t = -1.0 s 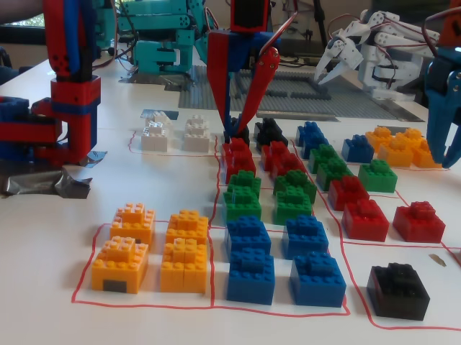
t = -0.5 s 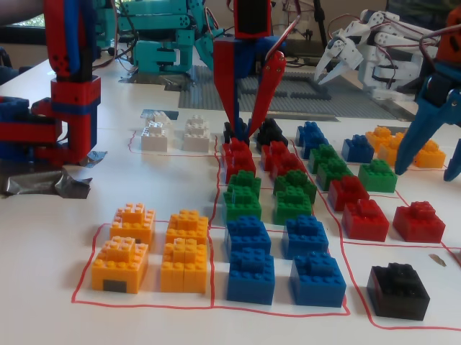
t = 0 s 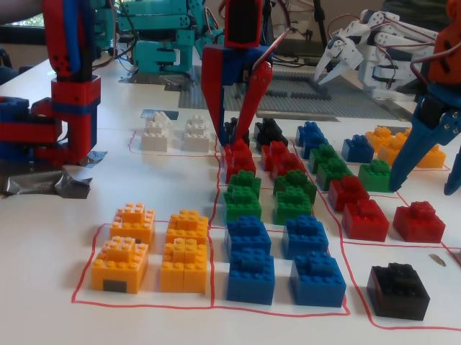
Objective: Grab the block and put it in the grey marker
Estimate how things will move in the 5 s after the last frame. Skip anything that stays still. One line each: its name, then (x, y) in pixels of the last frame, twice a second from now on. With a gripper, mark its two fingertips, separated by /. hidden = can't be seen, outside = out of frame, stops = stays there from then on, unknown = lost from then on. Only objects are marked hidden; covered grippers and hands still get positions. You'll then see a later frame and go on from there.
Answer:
red block: (240, 167) (240, 167) (240, 167) (240, 167) (240, 167) (235, 167) (229, 166) (234, 150) (240, 125) (240, 103) (222, 84)
red block: (418, 222) (418, 222) (420, 222) (421, 222) (430, 169) (417, 112) (407, 95) (407, 101) (403, 114) (401, 121) (405, 124)
left gripper: (223, 147)/(233, 144) (223, 147)/(272, 145) (221, 151)/(270, 149) (219, 156)/(268, 153) (216, 164)/(262, 161) (213, 171)/(252, 167) (209, 171)/(246, 167) (214, 155)/(251, 154) (223, 131)/(257, 129) (224, 111)/(254, 106) (211, 91)/(234, 85)
right gripper: (393, 190)/(447, 194) (396, 211)/(451, 213) (398, 217)/(447, 217) (400, 223)/(444, 221) (410, 175)/(451, 170) (400, 118)/(436, 112) (392, 100)/(423, 94) (393, 105)/(421, 102) (391, 116)/(418, 114) (384, 119)/(415, 119) (394, 116)/(419, 117)

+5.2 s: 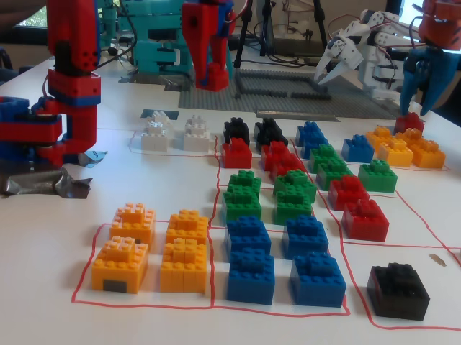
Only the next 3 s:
red block: (212, 77) (175, 79) (161, 89) (160, 98) (158, 107) stops
left gripper: (202, 82)/(221, 77) (170, 86)/(180, 80) (158, 96)/(165, 91) (157, 102)/(163, 97) (156, 108)/(161, 103) (162, 103)/(166, 99) (168, 98)/(170, 96)
right gripper: (403, 114)/(422, 115) (395, 91)/(401, 92) (386, 105)/(393, 107) (399, 116)/(406, 118) (413, 128)/(418, 129) stops

